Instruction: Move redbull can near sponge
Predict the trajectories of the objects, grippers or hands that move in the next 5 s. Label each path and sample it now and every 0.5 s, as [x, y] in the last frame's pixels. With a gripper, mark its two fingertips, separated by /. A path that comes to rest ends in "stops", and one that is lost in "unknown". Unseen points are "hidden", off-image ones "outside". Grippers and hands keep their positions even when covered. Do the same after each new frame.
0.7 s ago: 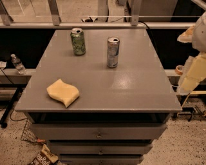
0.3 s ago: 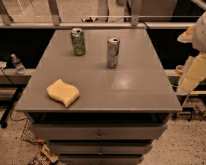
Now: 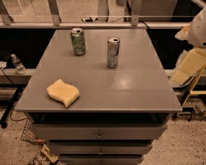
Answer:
silver Red Bull can: [113, 52] [113, 52] [113, 52] [113, 52] [113, 52] [113, 52] [113, 52] [113, 52] [112, 52] [108, 51] [104, 52]
robot gripper: [172, 84]/[175, 36] [152, 70]/[165, 32] [141, 64]/[157, 31] [133, 63]/[150, 31] [125, 61]/[144, 30] [113, 61]/[133, 31] [106, 59]/[126, 31] [100, 58]/[120, 32] [94, 59]/[112, 33] [91, 58]/[107, 35] [91, 56]/[102, 40]

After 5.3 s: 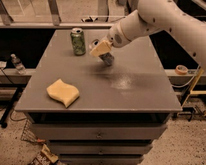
silver Red Bull can: [102, 53] [103, 50] [103, 47] [102, 49] [96, 54] [86, 63] [78, 72] [76, 74] [75, 74] [74, 75] [74, 76]
robot gripper: [91, 54]/[98, 43] [94, 47]/[99, 37] [96, 41]/[100, 31] [94, 43]/[99, 33] [89, 49]/[94, 37] [78, 60]/[83, 47] [70, 69]/[74, 56] [68, 72]/[72, 58] [67, 73]/[71, 59] [66, 74]/[70, 60] [69, 78]/[74, 57]

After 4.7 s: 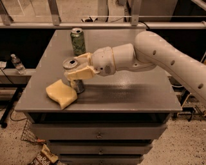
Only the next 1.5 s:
robot gripper: [65, 75]/[70, 60] [71, 79]/[76, 56] [77, 84]/[81, 51] [81, 87]/[85, 48]

